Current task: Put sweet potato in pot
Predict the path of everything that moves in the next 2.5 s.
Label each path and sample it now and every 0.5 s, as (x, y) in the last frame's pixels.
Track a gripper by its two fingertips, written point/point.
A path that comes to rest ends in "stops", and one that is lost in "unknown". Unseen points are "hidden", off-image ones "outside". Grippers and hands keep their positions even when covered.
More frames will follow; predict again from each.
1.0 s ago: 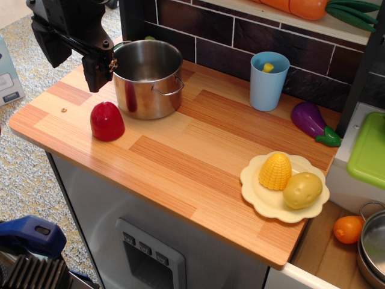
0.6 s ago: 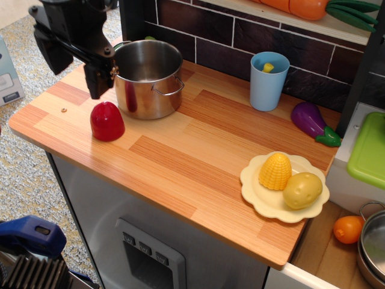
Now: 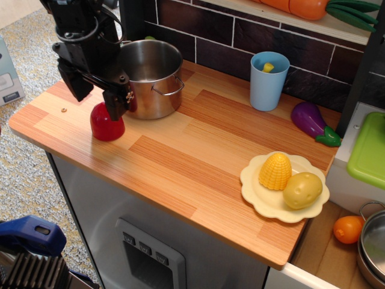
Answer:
red toy sweet potato half: (107, 122) (109, 122) (112, 123) (110, 99) (100, 37) (114, 31)
black robot gripper: (84, 98)/(115, 118) (92, 111)/(121, 129) (96, 118)/(120, 131) (94, 93)/(118, 109) (83, 29)/(109, 48) (97, 23)/(122, 42)

